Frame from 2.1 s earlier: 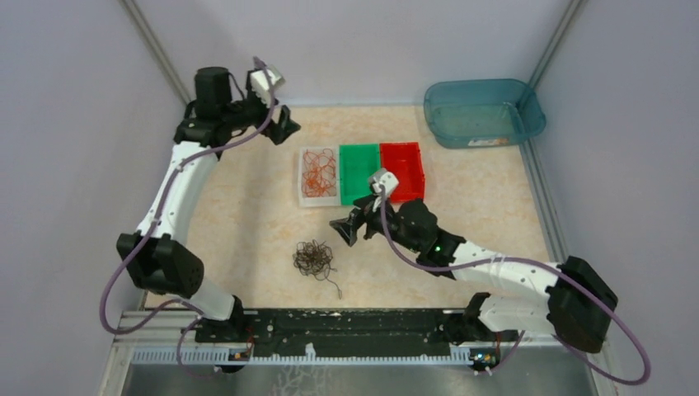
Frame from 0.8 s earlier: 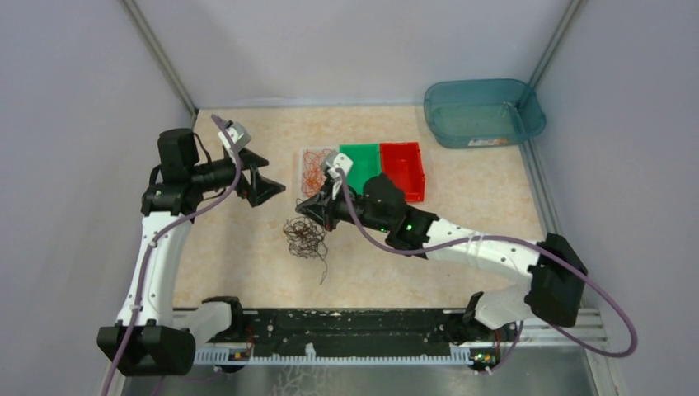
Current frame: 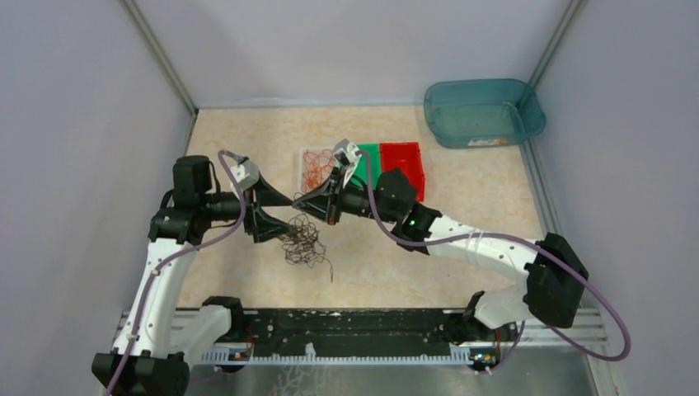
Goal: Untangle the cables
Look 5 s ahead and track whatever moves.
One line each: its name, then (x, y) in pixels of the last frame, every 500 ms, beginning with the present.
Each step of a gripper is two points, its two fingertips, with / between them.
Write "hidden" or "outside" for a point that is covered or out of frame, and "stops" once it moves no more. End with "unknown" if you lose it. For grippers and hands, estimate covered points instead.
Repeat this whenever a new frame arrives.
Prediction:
single thin dark cable: (303, 241) (309, 236) (302, 232) (295, 228) (295, 230) (297, 227) (309, 220) (303, 196) (281, 172) (294, 196) (299, 216)
tangled dark cable bundle: (305, 243) (312, 241) (304, 237) (295, 233) (296, 237) (298, 236) (319, 247) (338, 260) (343, 267) (340, 266) (324, 256)
robot's left gripper: (293, 203)/(296, 228) (300, 216)/(300, 218) (295, 199)/(295, 199) (292, 202)/(292, 202) (293, 203)/(293, 203) (291, 200)/(291, 200) (287, 188)/(287, 188) (265, 142)/(265, 142) (207, 79)/(207, 79) (257, 127)/(257, 127) (286, 172)/(286, 172)
robot's right gripper: (293, 202)/(293, 202) (287, 203)/(287, 201) (311, 214)/(318, 200) (311, 212)/(317, 193) (278, 223)/(283, 202) (277, 223)/(281, 209) (299, 235)/(304, 227) (320, 246)/(325, 239) (329, 249)/(336, 242) (330, 241)/(348, 222) (319, 222)/(336, 193)

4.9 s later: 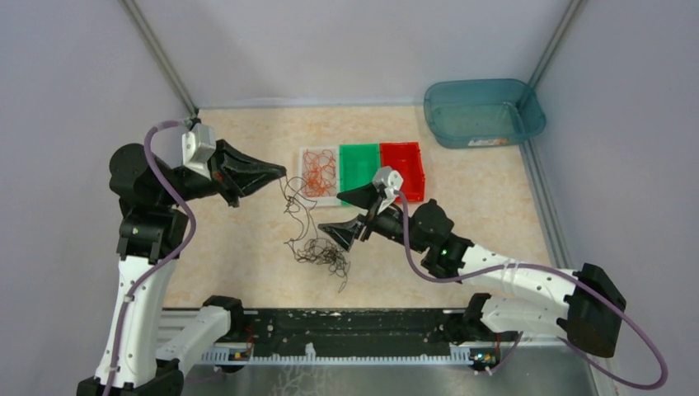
single thin dark cable: (299, 216) (297, 220) (295, 221) (296, 221) (296, 212) (290, 201) (284, 199) (284, 203) (286, 210) stops
tangled dark cable bundle: (324, 256) (324, 258) (324, 259) (324, 259) (324, 257) (318, 252) (306, 245) (298, 242) (295, 244) stops
robot's left gripper: (285, 169)/(285, 169) (285, 178)/(285, 178) (281, 173)/(281, 173) (282, 176)/(282, 176) (275, 164)/(275, 164) (266, 145)/(266, 145) (258, 133)/(258, 133) (272, 163)/(272, 163) (275, 172)/(275, 172) stops
robot's right gripper: (319, 222)/(337, 194) (324, 213)/(339, 184) (293, 222)/(301, 196) (270, 200)/(283, 178) (269, 213)/(274, 203) (284, 236)/(287, 231) (299, 250)/(302, 245) (288, 230)/(300, 211) (280, 236)/(298, 207) (286, 226)/(304, 203) (285, 229)/(300, 207)

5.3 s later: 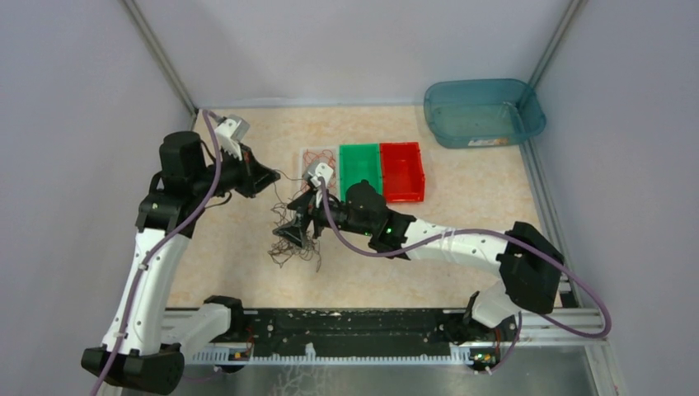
single thin dark cable: (287, 214) (286, 216) (287, 217) (283, 207) (276, 190) (275, 171) (257, 154) (226, 125) (213, 114) (228, 128) (268, 148)
tangled dark cable bundle: (294, 247) (294, 247) (294, 247) (292, 247) (289, 246) (295, 242) (335, 245) (370, 248) (376, 252) (370, 255) (370, 255)
robot's left gripper: (280, 174)/(280, 174) (278, 178)/(278, 178) (278, 180)/(278, 180) (277, 173)/(277, 173) (265, 138)/(265, 138) (245, 112)/(245, 112) (188, 68)/(188, 68) (126, 9)/(126, 9) outside (163, 9)/(163, 9) (245, 91)/(245, 91)
robot's right gripper: (273, 230)/(286, 206) (270, 220)/(283, 199) (272, 210)/(283, 194) (252, 222)/(257, 215) (264, 228)/(269, 223) (278, 238)/(283, 232) (314, 240)/(319, 237) (357, 252)/(361, 250) (369, 255)/(373, 254) (353, 240)/(367, 234) (326, 218)/(344, 198)

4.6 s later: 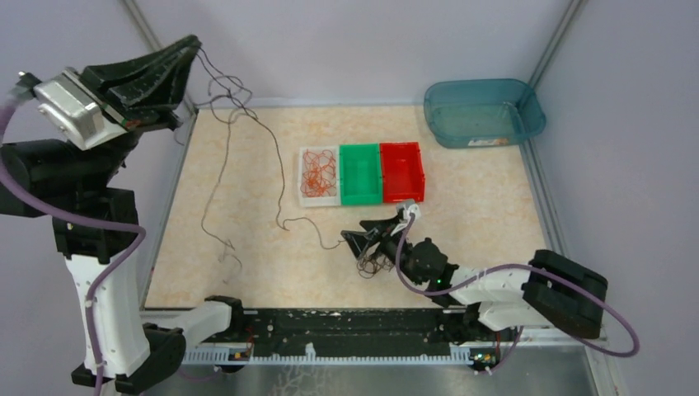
single thin dark cable: (232, 131) (268, 153) (267, 168) (275, 169) (278, 148) (247, 120) (233, 115) (220, 111) (206, 107) (259, 138) (255, 144)
robot's left gripper: (196, 35)/(196, 35) (250, 100)/(250, 100) (250, 110)/(250, 110) (245, 112)/(245, 112) (212, 80)/(212, 80) (163, 46)/(163, 46) outside outside (108, 16)/(108, 16) (219, 54)/(219, 54) (210, 63)/(210, 63)
robot's right gripper: (343, 230)/(360, 220) (323, 213)/(341, 193) (291, 193)/(305, 170) (303, 186)/(303, 186) (360, 197)/(360, 196) (385, 214)/(385, 214) (392, 229)/(393, 229) (393, 245)/(394, 245) (360, 225)/(383, 214) (319, 220)/(334, 195) (298, 237)/(305, 214)

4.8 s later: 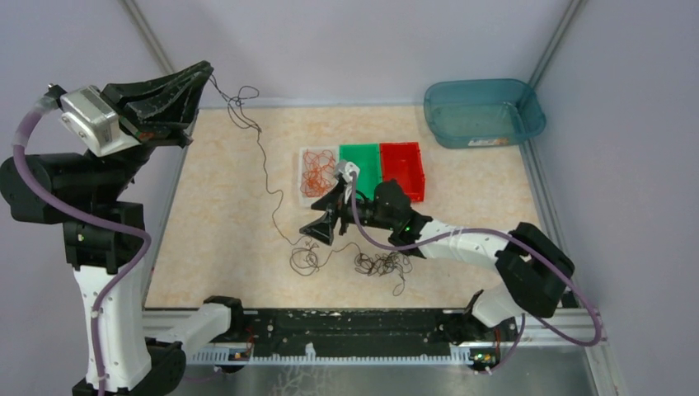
single thin dark cable: (253, 142) (259, 148) (267, 154) (275, 161) (290, 183) (299, 204) (289, 214) (287, 216) (287, 212) stops
robot's left gripper: (209, 61)/(209, 61) (216, 69)/(216, 69) (216, 75)/(216, 75) (216, 80)/(216, 80) (269, 154)/(269, 154) (286, 182)/(286, 183) (292, 188)/(293, 189) stops
robot's right gripper: (300, 229)/(310, 206) (295, 244)/(298, 220) (288, 247)/(290, 235) (286, 234)/(286, 234) (289, 197)/(289, 196) (288, 194)/(288, 193) (284, 195)/(284, 194) (289, 195)/(289, 195) (291, 197)/(291, 197) (289, 202)/(289, 201) (286, 203)/(286, 203)

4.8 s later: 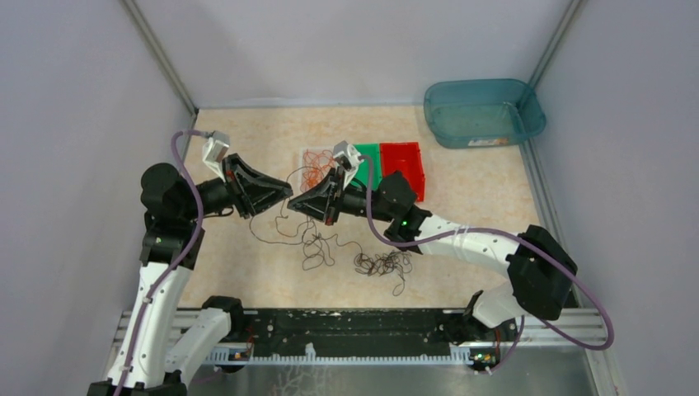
single thin dark cable: (286, 214) (283, 201) (280, 188) (277, 174) (273, 159) (267, 147) (247, 129) (268, 133) (318, 138) (348, 149) (356, 159)
tangled dark cable bundle: (365, 259) (365, 258) (366, 256) (365, 254) (363, 251) (361, 247) (354, 248) stops
robot's left gripper: (291, 186)/(292, 190) (292, 184)/(292, 184) (283, 165)/(283, 165) (275, 147)/(275, 147) (270, 127)/(270, 127) (262, 113)/(262, 113) (236, 93)/(236, 93) (260, 100)/(260, 100) (321, 112)/(321, 112) (351, 122)/(351, 122) (362, 130)/(362, 130)
robot's right gripper: (288, 203)/(288, 202) (280, 206)/(281, 203) (292, 215)/(300, 196) (315, 230)/(327, 208) (318, 244)/(332, 225) (330, 248)/(343, 232) (339, 250)/(349, 240) (346, 238)/(361, 219) (361, 207)/(383, 193) (381, 191)/(408, 185) (386, 189)/(413, 186)

